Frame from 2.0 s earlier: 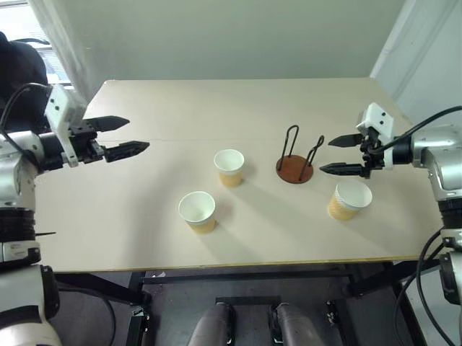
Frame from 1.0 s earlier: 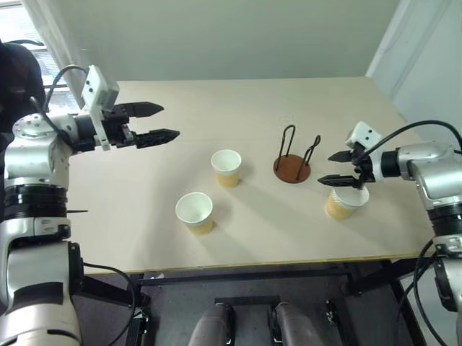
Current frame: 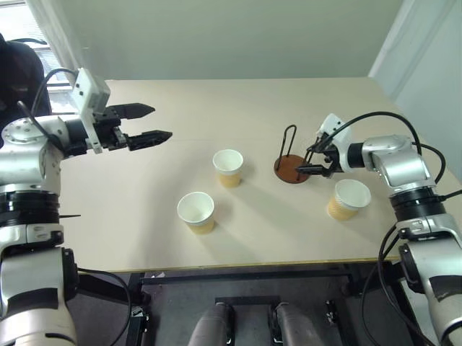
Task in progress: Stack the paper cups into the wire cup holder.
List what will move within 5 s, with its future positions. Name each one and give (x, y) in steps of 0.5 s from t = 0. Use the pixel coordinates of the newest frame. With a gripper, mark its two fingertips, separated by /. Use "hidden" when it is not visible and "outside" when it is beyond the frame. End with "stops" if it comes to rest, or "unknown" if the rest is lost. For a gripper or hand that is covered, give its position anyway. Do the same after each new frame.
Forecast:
wire cup holder with wooden base: (296, 159) (294, 160) (291, 162) (284, 171) (278, 181) (278, 183) stops
left gripper: (155, 110)/(173, 133) (155, 111)/(173, 135) (156, 113)/(173, 137) (156, 114)/(172, 138) (154, 114)/(170, 138) (154, 113)/(171, 138) (158, 111)/(174, 136) (181, 127)/(191, 152) (212, 149)/(212, 177) (217, 152)/(216, 181) (215, 153)/(214, 182)
right gripper: (306, 149)/(295, 169) (303, 155)/(295, 168) (300, 162)/(297, 167) (293, 171)/(293, 175) (288, 180)/(289, 183) (292, 173)/(295, 196) (292, 166)/(295, 193) (314, 170)/(317, 201) (348, 183)/(354, 219) (353, 190)/(361, 226) (346, 195)/(357, 230)

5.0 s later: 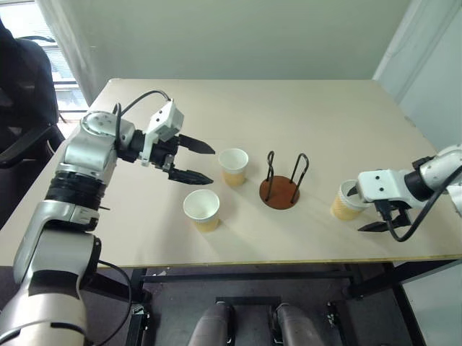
paper cup: (352, 200) (346, 200) (347, 164) (331, 121) (307, 137) (300, 144) (302, 148) (284, 178) (284, 178) (284, 178) (289, 179)
left gripper: (215, 153)/(214, 182) (213, 153)/(211, 182) (210, 156)/(209, 185) (209, 155)/(207, 183) (209, 155)/(207, 183) (205, 154)/(204, 182) (204, 154)/(204, 182) (205, 153)/(204, 182) (198, 137)/(196, 168) (209, 143)/(199, 174) (214, 146)/(203, 175)
right gripper: (346, 195)/(357, 230) (349, 206)/(349, 213) (353, 169)/(351, 176) (338, 127)/(334, 138) (315, 141)/(310, 151) (308, 148)/(304, 159) (310, 153)/(308, 163) (290, 146)/(292, 159) (318, 133)/(317, 145) (325, 131)/(324, 143) (337, 132)/(336, 143)

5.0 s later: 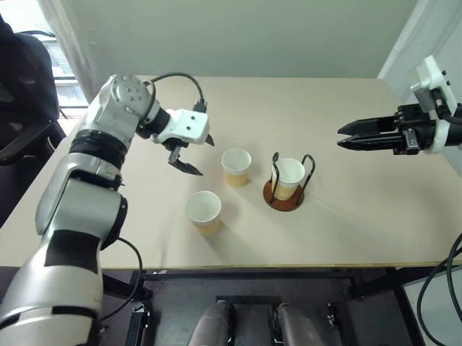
paper cup: (237, 167) (237, 167) (237, 167) (237, 167) (237, 163) (232, 140) (243, 119) (282, 114) (296, 123) (298, 134) (295, 139)
left gripper: (214, 146)/(203, 175) (225, 154)/(210, 181) (236, 157)/(219, 182) (232, 164)/(218, 183) (231, 168)/(228, 171) (228, 145)/(225, 149) (240, 128)/(237, 133) (276, 124)/(273, 128) (290, 134)/(287, 138) (291, 143)/(288, 148) (289, 147)/(286, 152)
right gripper: (337, 132)/(336, 143) (349, 130)/(348, 147) (348, 128)/(347, 152) (349, 126)/(347, 150) (348, 128)/(348, 152) (350, 136)/(351, 161) (352, 143)/(354, 168) (356, 146)/(359, 171) (357, 149)/(360, 174) (357, 150)/(360, 176) (357, 153)/(360, 178)

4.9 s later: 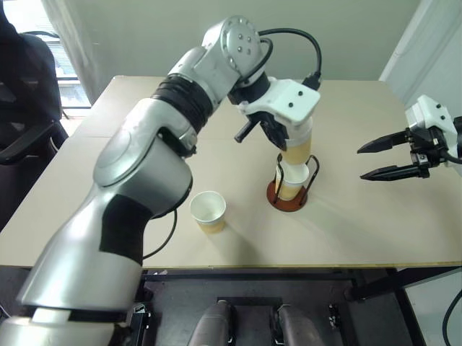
paper cup: (295, 138) (295, 143) (294, 149) (292, 173) (288, 173) stops
paper cup: (209, 212) (209, 212) (209, 212) (209, 212) (204, 214) (204, 214) (204, 214) (204, 214) (204, 214) (204, 211) (204, 196)
left gripper: (289, 146)/(286, 151) (288, 151)/(285, 156) (286, 156)/(283, 160) (292, 150)/(270, 172) (263, 123)/(239, 154) (229, 167)/(200, 196) (205, 198)/(172, 223) (204, 208)/(170, 230) (205, 213)/(177, 229) (198, 214)/(194, 218) (197, 201)/(194, 204)
right gripper: (357, 152)/(359, 177) (357, 154)/(360, 180) (358, 156)/(361, 182) (360, 157)/(364, 182) (360, 159)/(364, 185) (341, 156)/(347, 184) (333, 155)/(340, 184) (338, 154)/(344, 182) (338, 154)/(344, 182) (338, 151)/(344, 179) (342, 144)/(346, 171)

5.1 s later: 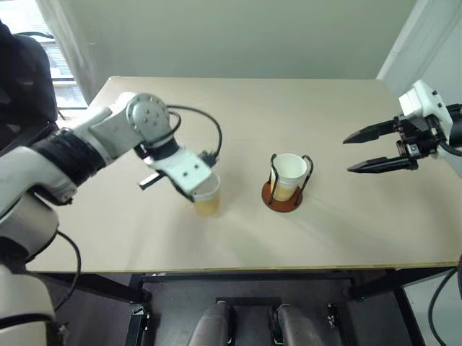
paper cup: (204, 193) (212, 140) (253, 112) (274, 118) (295, 124) (301, 133) (301, 137) (299, 139) (297, 143) (297, 154) (295, 171)
left gripper: (196, 198)/(193, 202) (209, 148)/(206, 151) (250, 123)/(248, 127) (270, 128)/(267, 132) (289, 134)/(286, 138) (294, 142)/(291, 146) (294, 145)/(291, 149) (293, 147)/(290, 151) (290, 151)/(287, 155) (292, 153)/(286, 163) (275, 128)/(259, 160)
right gripper: (342, 142)/(346, 169) (349, 144)/(352, 169) (358, 143)/(360, 168) (361, 147)/(364, 171) (364, 150)/(367, 174) (365, 152)/(368, 177) (364, 154)/(368, 179) (364, 154)/(368, 179) (365, 153)/(369, 178) (365, 153)/(369, 178) (364, 149)/(367, 174)

